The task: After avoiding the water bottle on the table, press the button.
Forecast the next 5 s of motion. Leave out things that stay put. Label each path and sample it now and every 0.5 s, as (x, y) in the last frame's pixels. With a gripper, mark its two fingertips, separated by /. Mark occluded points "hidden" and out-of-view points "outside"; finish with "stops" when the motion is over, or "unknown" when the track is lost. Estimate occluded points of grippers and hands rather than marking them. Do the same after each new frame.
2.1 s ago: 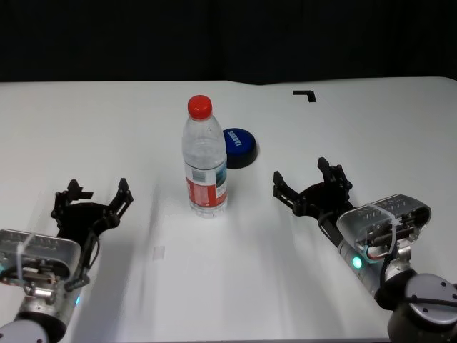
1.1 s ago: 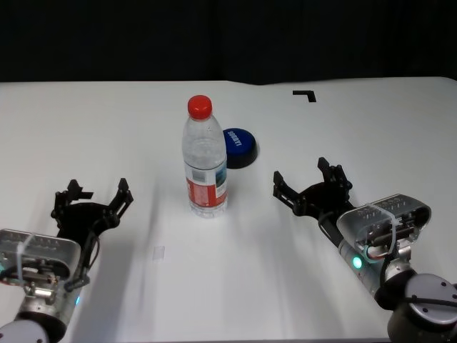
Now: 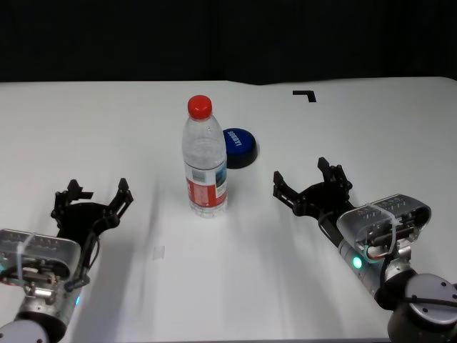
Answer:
robot's left gripper: (59, 174)/(109, 180) (58, 170)/(109, 177) (53, 166)/(105, 175) (46, 169)/(100, 180) (57, 177)/(110, 191) (82, 179)/(133, 196) (101, 177)/(150, 195) (114, 173)/(161, 192) (123, 169)/(169, 188) (130, 165)/(176, 184) (135, 161)/(181, 181)

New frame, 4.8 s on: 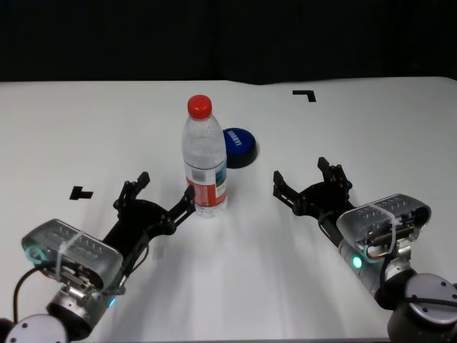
robot's left gripper: (133, 163)/(179, 182) (139, 160)/(184, 179) (145, 158)/(190, 178) (151, 157)/(195, 177) (155, 154)/(198, 175) (159, 153)/(202, 175) (163, 152)/(206, 174) (164, 150)/(206, 172) (161, 150)/(204, 171) (151, 151)/(194, 172) (135, 154)/(180, 174)

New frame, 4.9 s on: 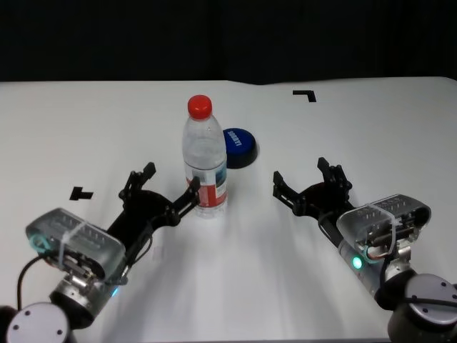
robot's left gripper: (139, 154)/(183, 174) (120, 158)/(167, 176) (104, 161)/(152, 178) (87, 168)/(137, 183) (75, 172)/(127, 186) (66, 176)/(118, 188) (62, 180)/(115, 192) (65, 181)/(118, 192) (72, 174)/(124, 186) (79, 164)/(130, 176) (85, 155)/(135, 168)

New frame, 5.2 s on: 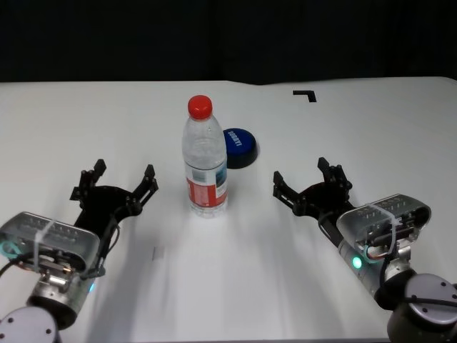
robot's left gripper: (87, 151)/(136, 164) (89, 145)/(138, 158) (92, 140)/(140, 153) (93, 137)/(140, 150) (93, 136)/(140, 148) (94, 131)/(141, 144) (97, 127)/(144, 140) (100, 124)/(146, 137) (99, 119)/(145, 133) (97, 116)/(142, 129) (99, 112)/(144, 126)

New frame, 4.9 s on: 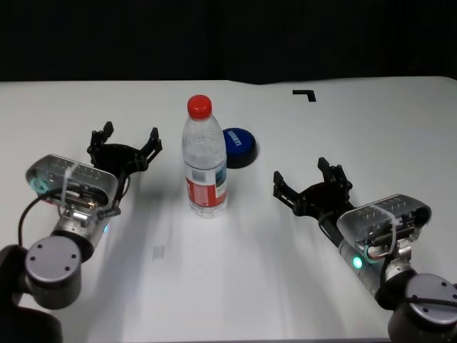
robot's left gripper: (98, 113)/(143, 127) (104, 110)/(148, 124) (111, 107)/(154, 122) (115, 104)/(158, 119) (120, 100)/(163, 116) (127, 98)/(169, 114) (131, 96)/(172, 112) (129, 94)/(170, 110) (122, 94)/(164, 110) (114, 95)/(156, 110) (106, 97)/(149, 112)

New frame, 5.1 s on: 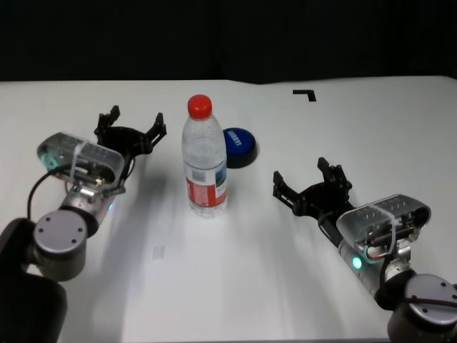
robot's left gripper: (104, 98)/(148, 112) (95, 102)/(140, 116) (87, 107)/(133, 122) (81, 115)/(128, 129) (79, 122)/(126, 136) (79, 128)/(127, 142) (78, 135)/(126, 147) (76, 140)/(124, 152) (71, 144)/(121, 156) (69, 150)/(119, 161) (69, 156)/(119, 168)

